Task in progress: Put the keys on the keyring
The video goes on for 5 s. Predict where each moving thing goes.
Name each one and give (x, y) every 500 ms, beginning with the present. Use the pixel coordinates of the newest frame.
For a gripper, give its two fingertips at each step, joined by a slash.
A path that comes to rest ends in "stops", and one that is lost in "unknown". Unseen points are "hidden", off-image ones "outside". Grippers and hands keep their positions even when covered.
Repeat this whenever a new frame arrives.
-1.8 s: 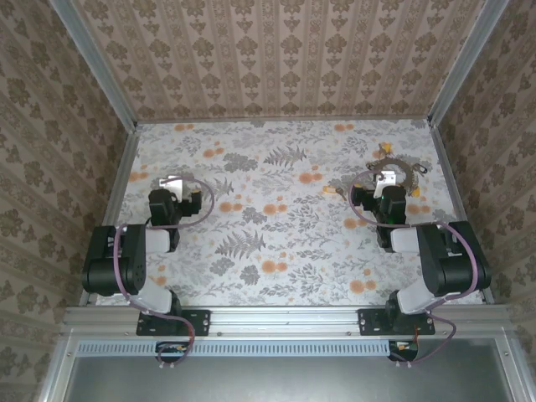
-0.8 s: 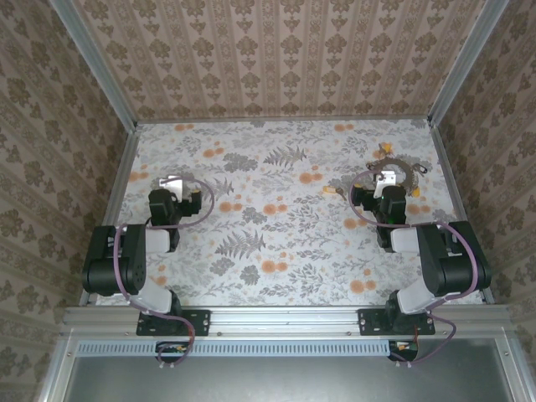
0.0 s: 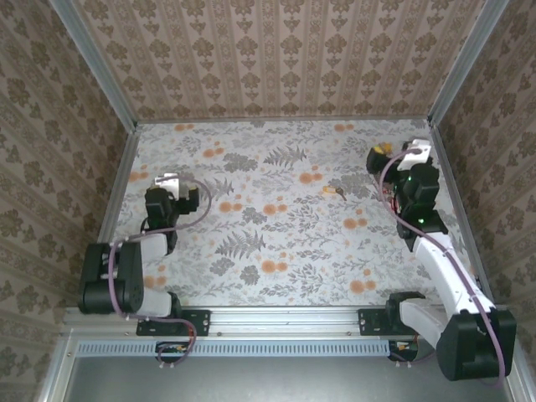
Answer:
metal keyring disc with tagged keys: (395, 176) (395, 176) (395, 176) (387, 182) (379, 188) (370, 198) (363, 207) (361, 209) (328, 230) (282, 246) (265, 249)
key with yellow tag: (334, 192) (334, 192) (334, 192) (334, 192) (334, 192) (331, 193) (327, 195) (324, 196) hidden hidden hidden
robot's left gripper: (162, 187)/(191, 188) (146, 169)/(178, 162) (179, 196)/(206, 191) (185, 192)/(214, 192) (183, 192)/(213, 194) (185, 194)/(215, 197) (196, 195)/(226, 203) (212, 200)/(239, 213) (212, 201)/(240, 216) (180, 205)/(209, 205) (194, 222)/(217, 216)
robot's right gripper: (378, 148)/(411, 152) (391, 163)/(411, 174) (375, 177)/(390, 182) (368, 173)/(388, 177) (362, 180)/(381, 182) (337, 202)/(355, 201) (333, 204)/(352, 203) (332, 206)/(350, 208) (303, 233)/(319, 233) (237, 244)/(252, 241) (269, 211)/(282, 210)

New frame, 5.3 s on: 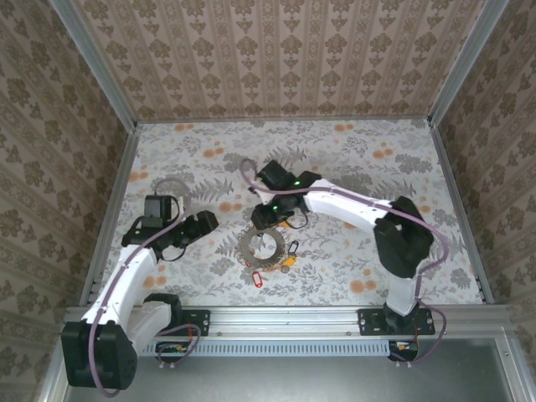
metal keyring disc with tagged keys: (265, 249) (265, 249) (265, 249) (265, 248) (266, 246) (266, 246) (267, 243) (267, 243) (267, 243) (269, 243) (261, 237)
robot's left gripper: (199, 233)/(216, 223) (180, 241)/(191, 224) (180, 241)/(191, 224) (182, 239)/(193, 223) (182, 239)/(193, 222) (184, 239)/(194, 222) (184, 239)/(195, 223) (184, 238)/(194, 223) (185, 238)/(194, 223) (185, 237)/(194, 223) (208, 208)/(216, 204)
robot's right gripper: (257, 224)/(265, 221) (233, 230)/(237, 227) (237, 238)/(239, 235) (241, 235)/(244, 232) (246, 229)/(249, 226) (245, 229)/(249, 225) (247, 226)/(253, 223) (246, 227)/(250, 225) (245, 227)/(249, 225) (250, 225)/(251, 224) (253, 220)/(253, 220)

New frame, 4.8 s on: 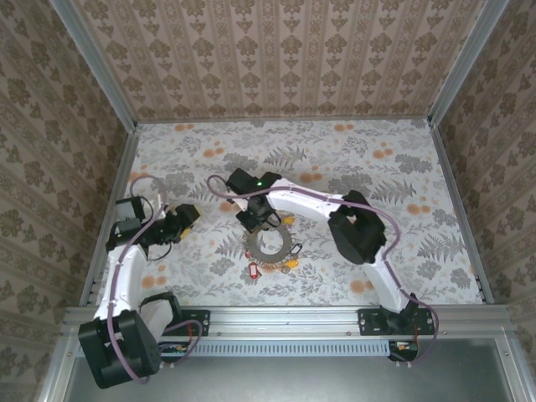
metal keyring disc with tagged keys: (271, 244) (246, 227) (251, 232) (246, 233) (246, 239) (250, 238) (250, 237) (249, 237) (248, 237) (248, 238) (247, 242)
robot's left gripper: (192, 225)/(200, 214) (216, 196)/(223, 202) (232, 220)/(232, 229) (238, 223)/(239, 227) (237, 222)/(238, 227) (239, 223)/(240, 228) (239, 222)/(240, 227) (240, 221)/(241, 227) (241, 221)/(242, 230) (242, 222)/(243, 229) (243, 229)/(243, 230)
robot's right gripper: (251, 224)/(252, 224) (252, 212)/(252, 211) (245, 210)/(245, 209) (243, 213)/(243, 213) (243, 222)/(243, 221) (242, 223)/(242, 223) (242, 222)/(242, 221) (242, 220)/(242, 220) (242, 220)/(242, 220) (242, 220)/(242, 220) (245, 227)/(245, 227)

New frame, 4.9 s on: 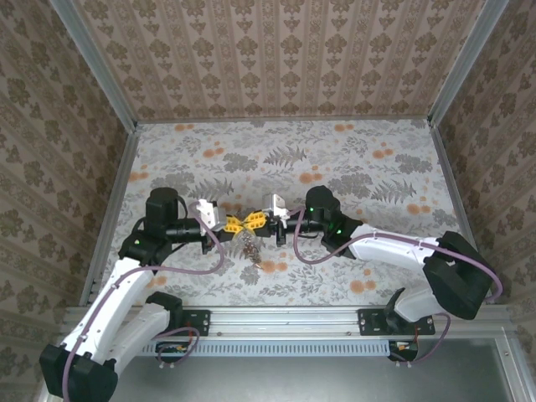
metal keyring disc with tagged keys: (247, 241) (247, 246) (246, 250) (249, 249) (251, 248) (250, 249) (251, 251) (253, 252) (254, 250) (255, 246) (257, 242)
robot's left gripper: (243, 227)/(243, 228) (242, 238)/(242, 239) (242, 237)/(242, 237) (244, 234)/(244, 234) (246, 230)/(246, 231) (246, 229)/(247, 231) (245, 229)/(246, 238) (248, 230)/(249, 239) (249, 235)/(249, 235) (253, 228)/(253, 229) (253, 224)/(253, 224)
robot's right gripper: (244, 225)/(244, 224) (251, 234)/(252, 218) (256, 239)/(256, 225) (252, 235)/(252, 227) (252, 236)/(253, 228) (252, 231)/(252, 231) (255, 237)/(255, 237) (254, 237)/(254, 237) (254, 236)/(254, 235) (257, 229)/(258, 222) (260, 227)/(261, 221)

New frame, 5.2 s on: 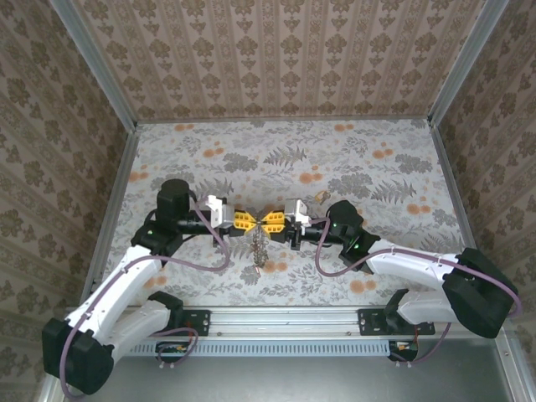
robot's left gripper: (255, 224)/(255, 224) (258, 221)/(258, 222) (258, 220)/(258, 220) (259, 220)/(259, 220) (261, 220)/(261, 221) (259, 220)/(259, 229) (260, 223)/(260, 234) (262, 230)/(262, 235) (262, 231)/(262, 232) (264, 222)/(264, 223) (268, 222)/(268, 222)
robot's right gripper: (261, 226)/(262, 221) (261, 224)/(262, 219) (262, 224)/(263, 219) (263, 224)/(264, 221) (263, 226)/(264, 221) (264, 230)/(264, 230) (265, 234)/(265, 234) (264, 234)/(264, 234) (267, 237)/(267, 230) (271, 229)/(273, 218) (270, 228)/(271, 221)

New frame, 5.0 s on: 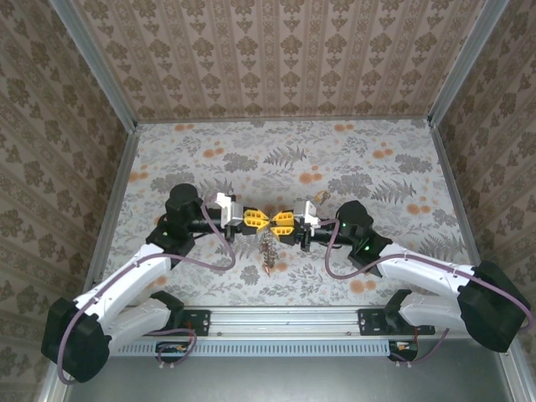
metal keyring disc with tagged keys: (268, 242) (270, 244) (272, 248) (274, 250) (275, 250) (275, 248) (284, 241) (327, 210) (334, 200) (331, 195) (328, 190)
robot's left gripper: (268, 222)/(268, 222) (271, 222)/(271, 222) (263, 231)/(262, 244) (265, 234)/(264, 247) (273, 237)/(273, 239) (274, 233)/(274, 233) (276, 228)/(276, 238) (269, 170)/(284, 198) (276, 172)/(295, 188) (268, 180)/(288, 194) (249, 183)/(272, 197)
robot's right gripper: (270, 228)/(271, 221) (271, 225)/(271, 224) (274, 233)/(274, 233) (275, 237)/(275, 237) (275, 237)/(275, 236) (276, 234)/(276, 230) (279, 231)/(279, 230) (327, 193)/(327, 193) (371, 170)/(371, 170) (355, 164)/(355, 164) (332, 175)/(332, 175)

